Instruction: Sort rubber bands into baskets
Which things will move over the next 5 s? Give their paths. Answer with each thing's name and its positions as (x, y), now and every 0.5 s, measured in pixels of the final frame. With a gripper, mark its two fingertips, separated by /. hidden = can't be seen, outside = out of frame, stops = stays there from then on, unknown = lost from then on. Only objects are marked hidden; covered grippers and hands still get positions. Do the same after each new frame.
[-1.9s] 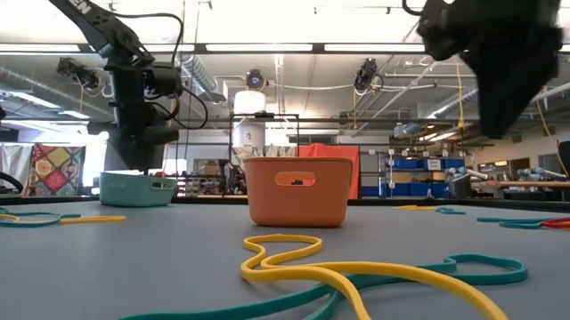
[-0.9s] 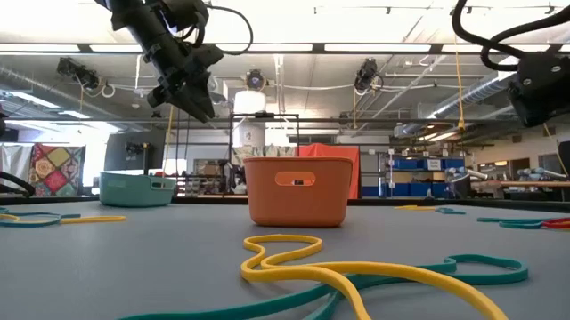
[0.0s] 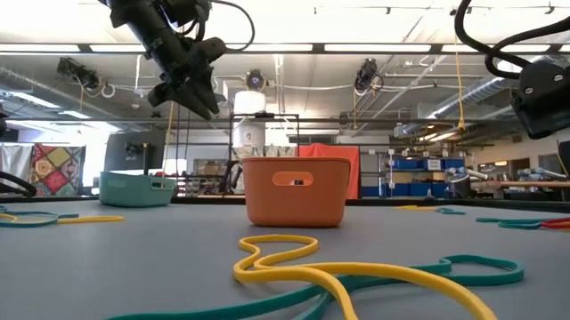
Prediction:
red rubber band: (559, 223) (559, 223) (559, 223) (559, 223) (559, 223) (559, 223) (561, 217) (427, 97) (369, 76) (356, 60) (322, 55)
robot's left gripper: (211, 118)/(218, 113) (225, 107)/(232, 101) (234, 98)/(240, 91) (229, 102)/(235, 95) (229, 102)/(235, 95) (229, 102)/(235, 95) (236, 95)/(241, 88) (280, 60)/(281, 47) (328, 45)/(330, 10) (341, 46)/(338, 17) (341, 34)/(340, 26)
robot's right gripper: outside outside outside outside outside outside outside (412, 46)/(412, 46) (351, 30)/(351, 30) (339, 4)/(339, 4) outside

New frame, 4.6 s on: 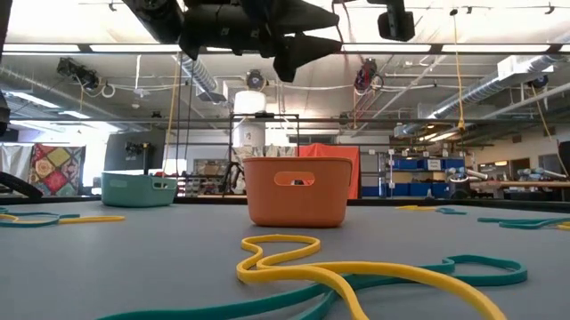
red rubber band: (354, 55) (313, 55) (272, 100) (203, 144) (154, 171) (140, 171) hidden hidden hidden hidden hidden
robot's left gripper: (341, 45)/(338, 20) (341, 33)/(340, 28) (287, 68)/(287, 68) (202, 129)/(203, 129) (156, 147)/(156, 147) (131, 148)/(133, 149) (145, 148)/(152, 148) (142, 150)/(153, 150) (180, 128)/(188, 124) (230, 93)/(237, 83) (243, 78)/(249, 66)
robot's right gripper: outside outside (319, 10)/(328, 27) (333, 36)/(345, 56) (340, 49)/(353, 68) (346, 57)/(359, 75) (365, 70)/(379, 86) (455, 127)/(469, 131) outside outside outside

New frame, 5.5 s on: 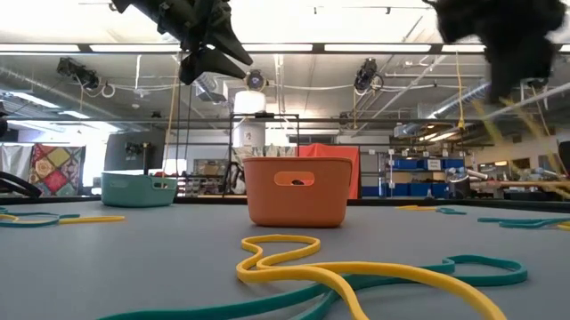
yellow rubber band: (521, 145) (385, 93) (343, 142) hidden hidden hidden hidden hidden hidden hidden hidden
yellow rubber band: (415, 208) (415, 208) (415, 208) (415, 208) (415, 208) (415, 208) (407, 191) (386, 147) (365, 103) (358, 88) (354, 81)
robot's left gripper: (246, 76)/(252, 64) (246, 76)/(252, 63) (247, 68)/(252, 54) (246, 68)/(252, 54) (244, 72)/(250, 59) (243, 73)/(249, 61) (243, 74)/(249, 62) (286, 73)/(290, 63) (329, 78)/(334, 66) (339, 63)/(339, 51) (360, 64)/(363, 53)
robot's right gripper: (494, 103)/(494, 103) (371, 50)/(371, 50) (324, 106)/(324, 106) (314, 114)/(329, 134) (382, 172)/(396, 174) (404, 210)/(413, 208) (399, 194)/(399, 194) (373, 116)/(373, 116) (357, 56)/(357, 56) (350, 31)/(350, 31) (348, 23)/(348, 23)

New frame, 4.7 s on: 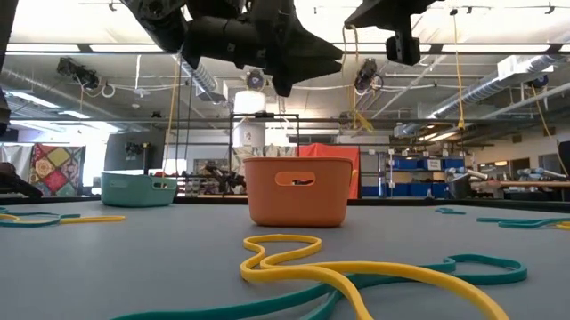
yellow rubber band: (354, 82) (354, 80) (331, 87) (294, 120) hidden hidden hidden hidden hidden hidden hidden
orange plastic basket: (297, 191) (297, 191) (297, 191) (297, 191) (297, 191) (291, 191) (285, 191) (285, 191) (284, 191) (295, 190) (314, 191)
robot's left gripper: (341, 68)/(342, 56) (367, 66)/(369, 56) (344, 57)/(344, 56) (319, 72)/(319, 72) (305, 129)/(310, 119) (253, 128)/(260, 116) (219, 137)/(223, 127) (220, 142)/(226, 131) (226, 168)/(236, 154) (238, 181)/(249, 166) (267, 154)/(280, 133)
robot's right gripper: (347, 25)/(347, 25) (348, 21)/(348, 21) (345, 24)/(348, 35) (345, 25)/(351, 45) (380, 62)/(389, 80) (371, 168)/(380, 174) (321, 151)/(327, 157) (352, 157)/(356, 160) (343, 162)/(346, 164) (351, 179)/(355, 181) (342, 153)/(345, 156)

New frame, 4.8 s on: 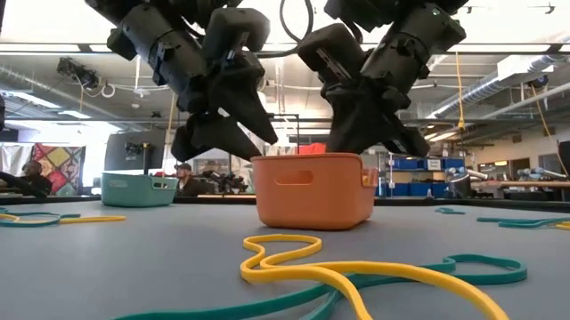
yellow rubber band: (64, 219) (64, 219) (64, 219) (64, 219) (64, 219) (64, 219) (133, 172) (203, 126) (265, 82) hidden hidden
yellow rubber band: (352, 277) (352, 277) (352, 277) (352, 277) (352, 277) (365, 277) stops
orange plastic basket: (314, 191) (314, 191) (298, 191) (288, 191) stops
robot's left gripper: (262, 161)/(275, 142) (267, 135)/(280, 111) (235, 99)/(246, 78) (175, 108)/(183, 91) (116, 194)/(118, 191) (104, 225)/(105, 226) (137, 172)/(137, 172) (247, 28)/(247, 28) (272, 25)/(272, 25) (293, 83)/(296, 78) (267, 75)/(280, 54)
robot's right gripper: (326, 164)/(330, 167) (414, 174)/(416, 175) (366, 181)/(367, 181) (349, 173)/(350, 174) (359, 159)/(361, 161) (360, 160)/(363, 161) (365, 158)/(366, 158) (372, 156)/(373, 156) (387, 153)/(388, 154) (402, 130)/(404, 132) (433, 135)/(438, 138)

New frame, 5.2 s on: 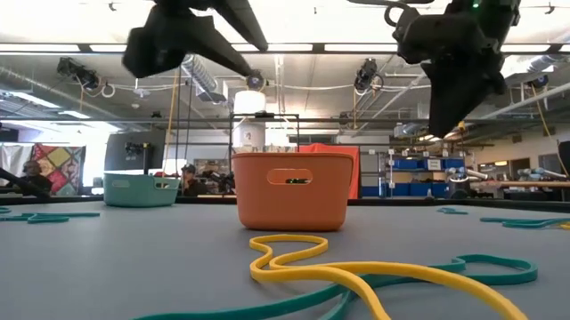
yellow rubber band: (365, 277) (365, 277) (350, 249) (333, 218) (319, 180) (324, 101) hidden hidden hidden hidden hidden
robot's left gripper: (250, 73)/(265, 52) (243, 199)/(261, 184) (232, 273)/(251, 265) (219, 245)/(219, 244) (281, 50)/(281, 50) (307, 40)/(307, 40) (275, 88)/(275, 88) (272, 126)/(282, 122) (281, 118)/(290, 114) (278, 100)/(285, 93) (258, 67)/(264, 60)
robot's right gripper: (432, 136)/(438, 138) (424, 135)/(428, 137) (430, 137)/(433, 138) (431, 138)/(435, 138) (429, 137)/(433, 138) (505, 167)/(506, 166) outside outside outside outside outside

